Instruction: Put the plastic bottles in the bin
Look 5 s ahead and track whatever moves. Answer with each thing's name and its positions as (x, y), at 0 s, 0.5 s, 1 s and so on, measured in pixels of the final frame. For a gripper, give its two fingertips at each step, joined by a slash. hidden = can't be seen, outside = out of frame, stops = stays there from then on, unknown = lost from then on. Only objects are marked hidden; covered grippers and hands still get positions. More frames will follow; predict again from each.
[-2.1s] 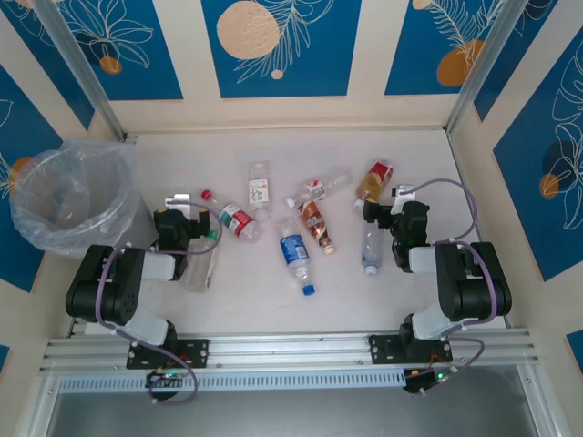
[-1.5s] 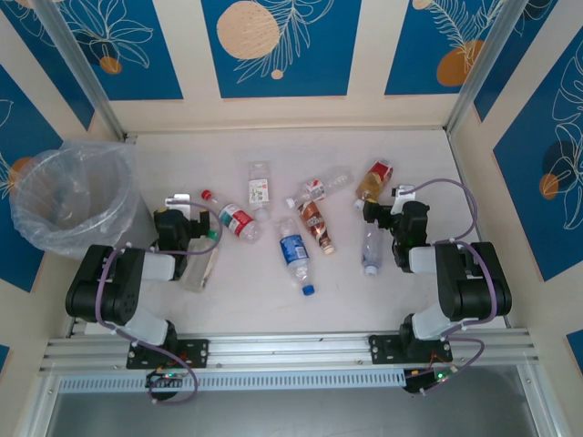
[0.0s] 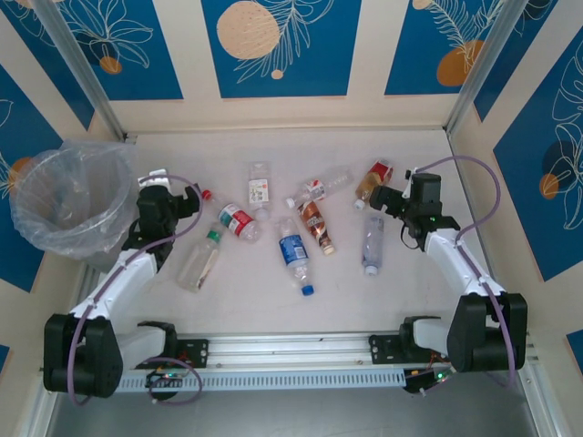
clear bottle with white cap: (373, 244) (373, 244) (373, 244) (373, 244) (373, 244) (375, 240) (365, 226) (323, 209) (300, 211) (294, 210) (292, 207)
robot's left gripper: (158, 196)/(190, 187) (169, 205)/(197, 192) (170, 208)/(198, 195) (169, 210)/(197, 197) (169, 212)/(197, 199) (171, 212)/(199, 199) (192, 205)/(217, 194) (245, 200)/(266, 202) (280, 199)/(295, 210) (294, 203)/(307, 216) (296, 204)/(305, 212)
robot's right gripper: (378, 194)/(408, 203) (369, 218)/(399, 228) (360, 225)/(391, 231) (359, 231)/(389, 236) (361, 230)/(383, 234) (367, 225)/(384, 227) (360, 201)/(375, 205) (324, 174)/(336, 179) (301, 174)/(313, 180) (293, 175)/(305, 181) (291, 174)/(305, 180)

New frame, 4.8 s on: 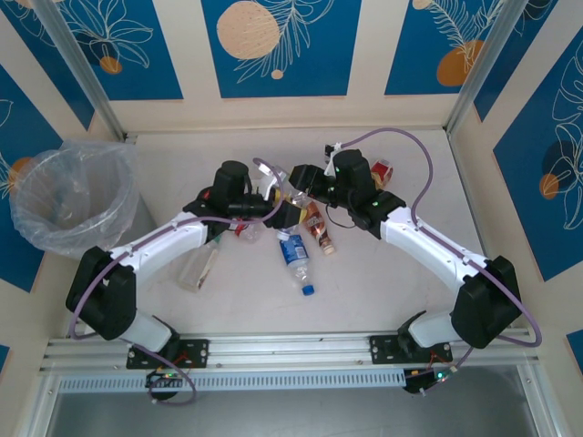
clear bottle with white cap: (292, 208) (291, 205) (267, 181) (194, 158) (100, 144) (75, 167) hidden hidden hidden hidden hidden
robot's left gripper: (296, 203)/(306, 213) (295, 204)/(304, 211) (275, 186)/(288, 191) (182, 150)/(201, 149) (96, 150)/(118, 143) (62, 179)/(82, 167) (74, 209)/(100, 189) (89, 192)/(121, 168) (166, 161)/(193, 156) (174, 167)/(199, 164) (174, 167)/(200, 165)
robot's right gripper: (292, 175)/(304, 180) (290, 174)/(308, 181) (336, 156)/(361, 169) (344, 166)/(371, 180) (345, 167)/(372, 181) (345, 168)/(372, 182) (340, 176)/(366, 189) (355, 176)/(382, 191) (362, 192)/(387, 205) (351, 202)/(369, 212) (354, 201)/(365, 207)

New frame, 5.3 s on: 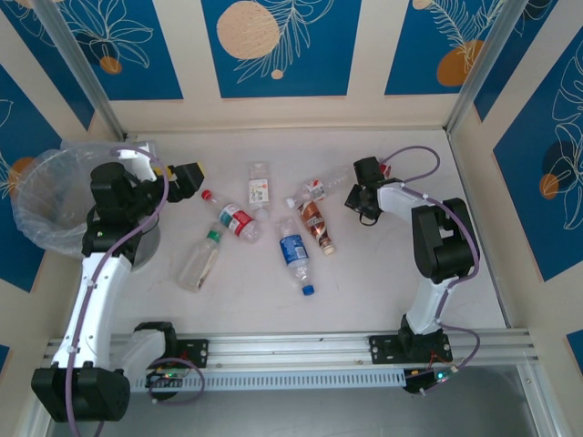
bottle with gold and red label: (374, 182) (369, 176) (353, 170) (318, 170) (290, 180) (279, 185) (278, 186) (278, 186) (277, 185) (265, 182) (222, 176)
robot's left gripper: (175, 168)/(201, 165) (177, 169)/(203, 165) (218, 173)/(237, 169) (253, 182)/(271, 173) (274, 182)/(292, 174) (271, 181)/(291, 172) (272, 176)/(286, 170) (273, 175)/(286, 170) (270, 175)/(283, 170) (257, 171)/(271, 166) (220, 168)/(236, 161)
robot's right gripper: (354, 203)/(366, 209) (357, 204)/(364, 207) (349, 198)/(356, 200) (312, 204)/(318, 204) (290, 216)/(296, 216) (281, 221)/(288, 219) (282, 222)/(290, 219) (279, 223)/(296, 218) (282, 225)/(308, 214) (320, 205)/(349, 211) (329, 211)/(357, 223)

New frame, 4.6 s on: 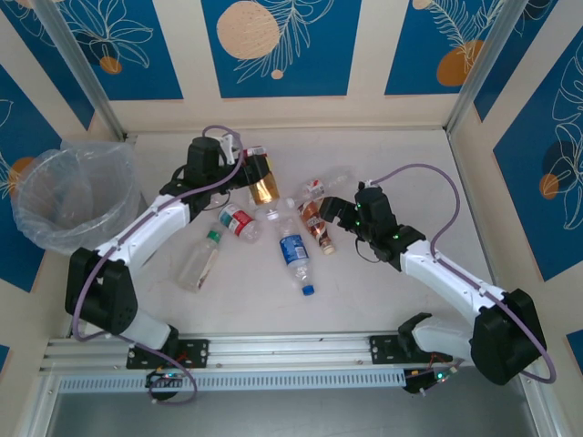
bottle with gold and red label: (262, 181) (212, 175) (152, 165) (94, 155) (62, 178) hidden hidden hidden (95, 217) hidden (98, 218)
robot's left gripper: (253, 170)/(267, 165) (202, 166)/(219, 158) (137, 159)/(153, 147) (70, 143)/(88, 127) (27, 190)/(51, 172) (47, 213)/(70, 198) (61, 223)/(85, 207) (58, 224)/(87, 203) (65, 205)/(100, 182) (119, 173)/(158, 163) (181, 177)/(219, 182)
robot's right gripper: (326, 205)/(354, 214) (328, 212)/(356, 224) (326, 209)/(353, 221) (325, 209)/(351, 222) (324, 207)/(350, 219) (323, 207)/(349, 219) (322, 207)/(348, 219) (323, 207)/(348, 219) (325, 213)/(352, 225) stops

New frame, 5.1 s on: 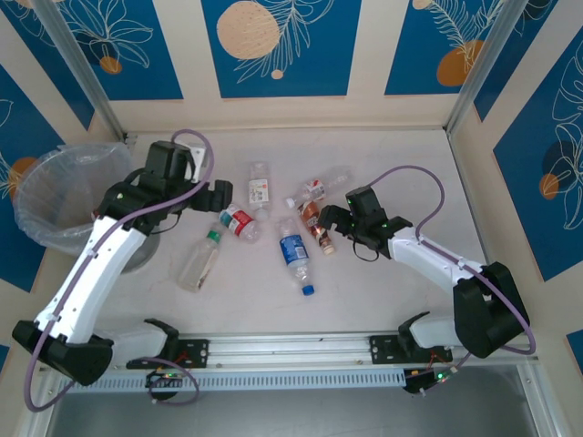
clear bottle with green cap: (200, 262) (200, 262) (200, 262) (200, 262) (203, 261) (205, 261) (207, 254) (209, 245) (214, 221) (210, 196) (175, 161)
robot's left gripper: (188, 184)/(225, 190) (203, 218)/(237, 225) (203, 234)/(233, 241) (204, 234)/(228, 240) (209, 237)/(225, 242) (211, 238)/(223, 241) (213, 233)/(224, 236) (213, 217)/(225, 219) (214, 190)/(227, 191) (202, 162)/(214, 160) (166, 124)/(178, 120)
robot's right gripper: (326, 217)/(354, 228) (326, 217)/(355, 227) (323, 216)/(351, 222) (313, 220)/(340, 218) (310, 222)/(336, 219) (309, 221)/(336, 217) (309, 221)/(335, 217) (306, 219)/(332, 216) (301, 214)/(326, 210) (296, 211)/(321, 205) (295, 210)/(319, 204)

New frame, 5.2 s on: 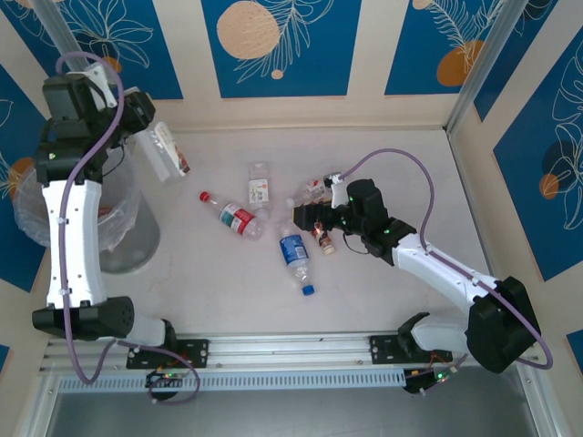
clear bottle with green cap: (159, 146) (108, 144) (93, 160) (96, 174) (101, 193) (103, 203) (103, 208) hidden hidden hidden hidden
robot's left gripper: (135, 108)/(147, 103) (64, 104)/(78, 95) (45, 132)/(59, 122) (57, 151)/(69, 141) (78, 179)/(91, 169) (79, 188)/(101, 170) (86, 181)/(117, 158) (112, 164)/(148, 147) (148, 159)/(183, 147) (170, 159)/(202, 152) (175, 160)/(206, 155)
robot's right gripper: (294, 211)/(319, 204) (294, 211)/(319, 204) (295, 211)/(319, 204) (294, 211)/(319, 204) (293, 212)/(318, 205) (293, 213)/(318, 206) (294, 213)/(320, 206) (300, 221)/(329, 218) (311, 235)/(341, 233) (322, 254)/(349, 251) (317, 252)/(341, 248)

